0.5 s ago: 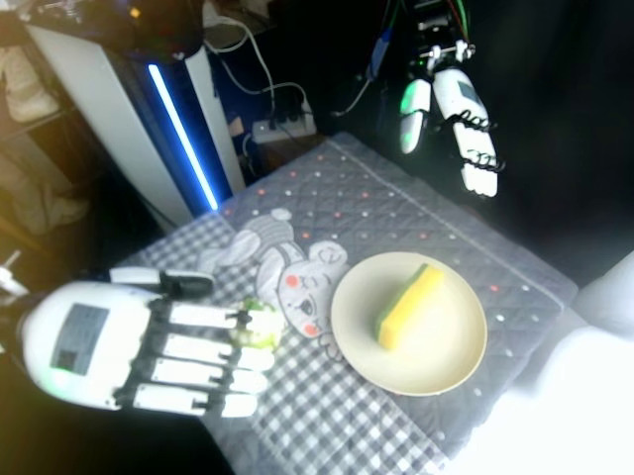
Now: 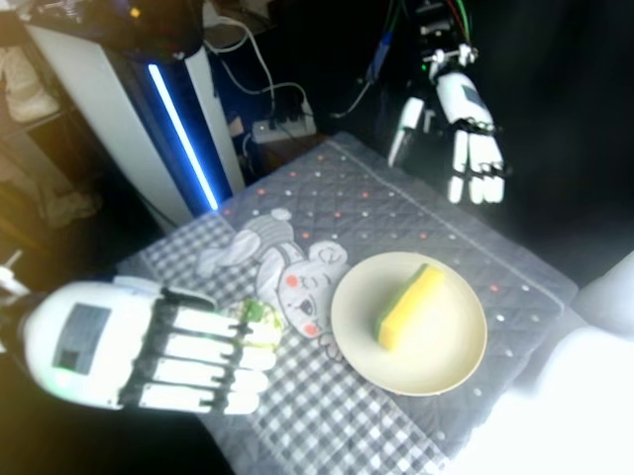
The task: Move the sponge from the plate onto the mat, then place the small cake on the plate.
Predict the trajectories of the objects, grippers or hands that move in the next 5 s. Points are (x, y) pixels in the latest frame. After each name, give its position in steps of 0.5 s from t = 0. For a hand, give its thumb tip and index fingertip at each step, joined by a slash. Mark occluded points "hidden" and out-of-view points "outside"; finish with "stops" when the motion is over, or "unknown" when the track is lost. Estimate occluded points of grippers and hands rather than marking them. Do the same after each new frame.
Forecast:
yellow and green sponge: (409, 306) (408, 305) (406, 305) (402, 275) (392, 224) (375, 209) stops
left robot hand: (217, 308)/(278, 335) (213, 296)/(281, 316) (209, 285)/(284, 296) (206, 277)/(287, 281) (206, 275)/(288, 277) (206, 276)/(287, 280) (204, 273)/(286, 277) (222, 267)/(294, 284) (235, 291)/(285, 305) (239, 306)/(279, 320) (347, 292)/(383, 290)
right robot hand: (391, 165)/(454, 202) (392, 212)/(438, 246) (394, 259)/(423, 290) (395, 253)/(413, 288) (386, 200)/(402, 239) (364, 193)/(375, 221) (345, 172)/(389, 212) (338, 137)/(422, 146) (344, 135)/(433, 136) (347, 142)/(433, 145) (342, 141)/(426, 150)

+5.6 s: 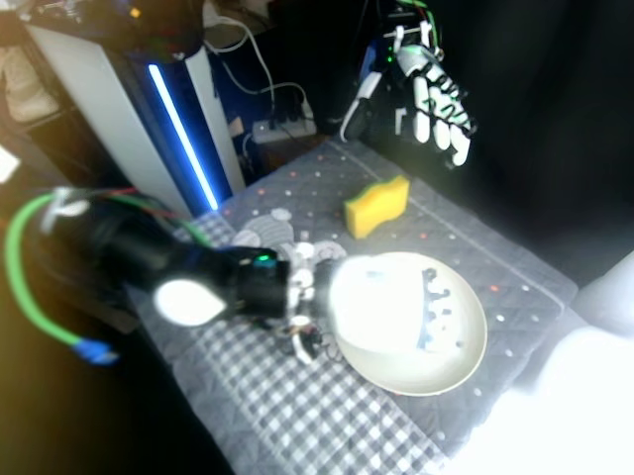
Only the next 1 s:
left robot hand: (414, 288)/(448, 296) (405, 283)/(465, 300) (338, 199)/(434, 199)
right robot hand: (344, 140)/(421, 142) (346, 140)/(423, 144) (356, 133)/(443, 128)

